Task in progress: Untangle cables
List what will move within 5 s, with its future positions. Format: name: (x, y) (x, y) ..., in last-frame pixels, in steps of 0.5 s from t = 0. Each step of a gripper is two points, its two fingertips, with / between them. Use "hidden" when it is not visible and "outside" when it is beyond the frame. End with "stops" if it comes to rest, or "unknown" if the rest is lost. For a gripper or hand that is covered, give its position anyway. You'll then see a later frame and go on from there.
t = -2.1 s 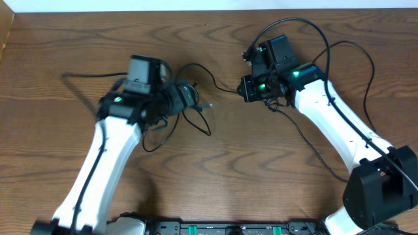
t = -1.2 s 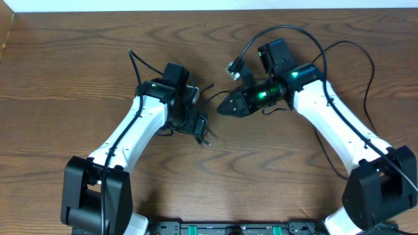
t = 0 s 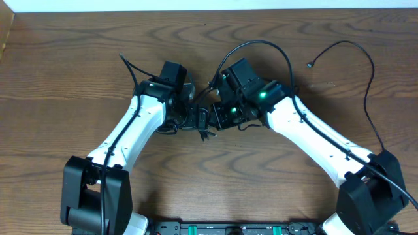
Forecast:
long black cable: (306, 107) (306, 106) (318, 105) (321, 104) (323, 103) (322, 102) (323, 102) stops
short black cable: (187, 120) (187, 120) (201, 116) (207, 115) (210, 114) (212, 118) (216, 117) (218, 117) (221, 124) (224, 128) (225, 128)
robot's left gripper: (179, 127)/(208, 125) (182, 130)/(210, 127) (192, 130)/(218, 133) (187, 111)/(213, 113) (195, 106)/(220, 108) (208, 104)/(232, 108) (194, 98)/(220, 100) (215, 94)/(234, 94) (227, 98)/(240, 94) (212, 97)/(238, 85) (168, 110)/(199, 104)
robot's right gripper: (209, 121)/(211, 121) (215, 119)/(215, 119) (255, 94)/(255, 94) (269, 91)/(269, 91) (254, 86)/(254, 86) (251, 83)/(251, 83) (260, 81)/(260, 81) (262, 85)/(262, 85) (266, 85)/(266, 85) stops

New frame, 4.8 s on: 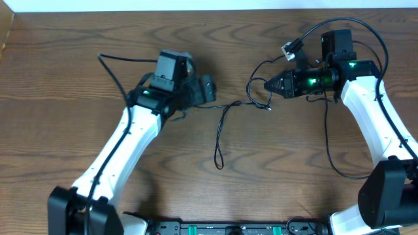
short black cable: (225, 127) (225, 128) (226, 129) (226, 129) (226, 129) (225, 130) (224, 131) (224, 132) (225, 132) (228, 133) (232, 134)
robot's left gripper: (185, 96)/(214, 88) (172, 110)/(203, 105) (183, 101)/(213, 98) (183, 101)/(213, 95) (186, 103)/(210, 94) (208, 96)/(220, 91) (239, 103)/(246, 102) (242, 102)/(244, 101) (237, 102)/(245, 101) (239, 102)/(240, 102) (248, 103)/(249, 103)
robot's right gripper: (266, 86)/(266, 86) (266, 89)/(266, 89) (266, 92)/(266, 92) (267, 93)/(267, 93) (267, 95)/(267, 95) (266, 94)/(266, 94) (265, 95)/(265, 95) (259, 97)/(259, 97) (258, 97)/(258, 97) (258, 97)/(258, 97) (267, 97)/(267, 97)

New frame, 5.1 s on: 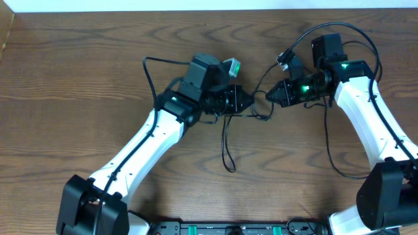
short black cable: (233, 134) (234, 138) (232, 140) (229, 141) (242, 129) (259, 135) (260, 140) stops
robot's left gripper: (252, 100)/(253, 100) (264, 105)/(265, 105) (232, 105)/(243, 102) (240, 106)/(241, 106) (255, 98)/(256, 97) (252, 98)/(253, 98) (247, 105)/(248, 105) (238, 103)/(239, 103) (237, 103)/(238, 103) (237, 103)/(238, 103) (226, 104)/(243, 99)
robot's right gripper: (268, 96)/(268, 96) (271, 97)/(271, 97) (264, 96)/(264, 96) (258, 97)/(258, 97) (266, 93)/(266, 93) (264, 95)/(264, 95) (277, 101)/(282, 100) (266, 98)/(283, 97) (253, 86)/(264, 90) (247, 83)/(254, 88) (252, 85)/(252, 85)

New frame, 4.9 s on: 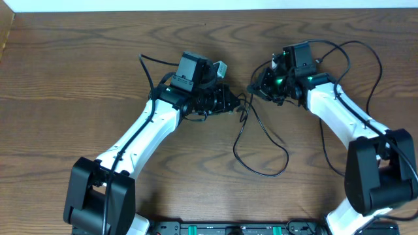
long black cable: (323, 102) (320, 101) (317, 91) (316, 78) (332, 74) (330, 86) (329, 97) (328, 96) (328, 94) (338, 82) (376, 58)
short black cable: (257, 139) (256, 140) (255, 137) (255, 128) stops
robot's left gripper: (235, 103)/(240, 102) (209, 103)/(236, 97) (206, 109)/(233, 102) stops
robot's right gripper: (250, 87)/(250, 87) (272, 70)/(272, 70) (274, 40)/(274, 40) (303, 14)/(303, 14) (339, 18)/(340, 19) (365, 74)/(368, 76) (354, 95)/(361, 99) (351, 101)/(355, 103) (350, 105)/(350, 105) (360, 64)/(360, 64) outside

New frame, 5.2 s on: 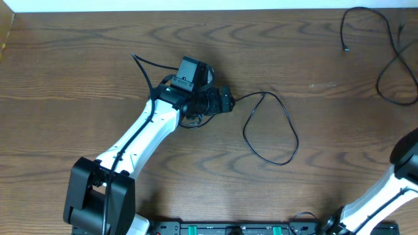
long black cable: (387, 56) (388, 59) (388, 59) (388, 59) (388, 59) (388, 59) (388, 59) (388, 55) (388, 49) (388, 44) (388, 39)
robot's right gripper: outside (396, 58)/outside (406, 81)/(406, 81) (397, 109)/(397, 109) (406, 96)/(406, 96) (403, 100)/(403, 100) (398, 109)/(398, 109) (403, 107)/(403, 107) (416, 71)/(416, 71) (412, 45)/(412, 45) outside

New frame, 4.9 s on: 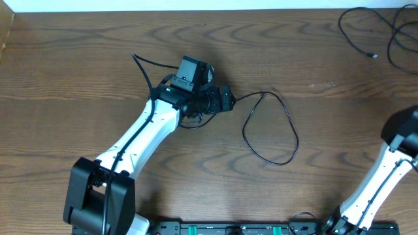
short black cable: (255, 127) (255, 127) (255, 127) (255, 127) (255, 127) (254, 128) (251, 130) (245, 129) (249, 121) (313, 74) (367, 94)
robot's left gripper: (207, 107)/(234, 100) (206, 108)/(233, 102) (165, 98)/(194, 88) (133, 108)/(166, 98) (131, 115)/(164, 104) (134, 115)/(166, 104) stops
robot's right gripper: outside outside (375, 17)/(412, 33) (311, 36)/(350, 41) (270, 83)/(304, 84) (251, 103)/(281, 109) (250, 109)/(274, 116) (259, 119)/(262, 120) (261, 107)/(261, 107) (332, 60)/(332, 60) (387, 84)/(387, 84)

